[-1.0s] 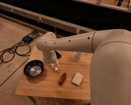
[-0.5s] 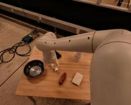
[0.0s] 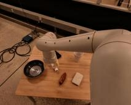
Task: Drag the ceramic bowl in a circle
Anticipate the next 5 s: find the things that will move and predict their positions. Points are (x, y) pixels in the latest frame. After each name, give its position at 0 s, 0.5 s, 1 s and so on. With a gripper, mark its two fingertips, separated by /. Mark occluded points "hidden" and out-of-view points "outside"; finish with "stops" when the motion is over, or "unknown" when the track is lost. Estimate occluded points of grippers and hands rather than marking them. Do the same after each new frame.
black ceramic bowl: (34, 69) (34, 69) (34, 69) (34, 69) (34, 69) (34, 69) (34, 69) (34, 69) (35, 73) (39, 77) (42, 74)
robot's right gripper: (46, 69)/(59, 67) (46, 69)/(59, 67) (46, 69)/(59, 67) (45, 71)/(57, 69) (41, 75)/(53, 74) (38, 75)/(49, 73) (38, 73)/(48, 71) (40, 72)/(46, 71) (46, 74)/(46, 74) (49, 77)/(50, 77) (55, 71)/(56, 71)

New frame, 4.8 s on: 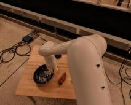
black ceramic bowl: (43, 75) (39, 73) (33, 77) (35, 80) (41, 78) (42, 73) (33, 75) (35, 79) (40, 79) (38, 77) (38, 77)
robot's right gripper: (53, 74)/(54, 74) (52, 70)/(53, 70) (43, 74)/(44, 74) (44, 78)/(45, 78) (54, 75)/(55, 75) (53, 71)/(54, 71) (44, 73)/(45, 72) (43, 78)/(44, 78) (51, 76)/(52, 76) (46, 76)/(52, 74) (42, 76)/(56, 73)

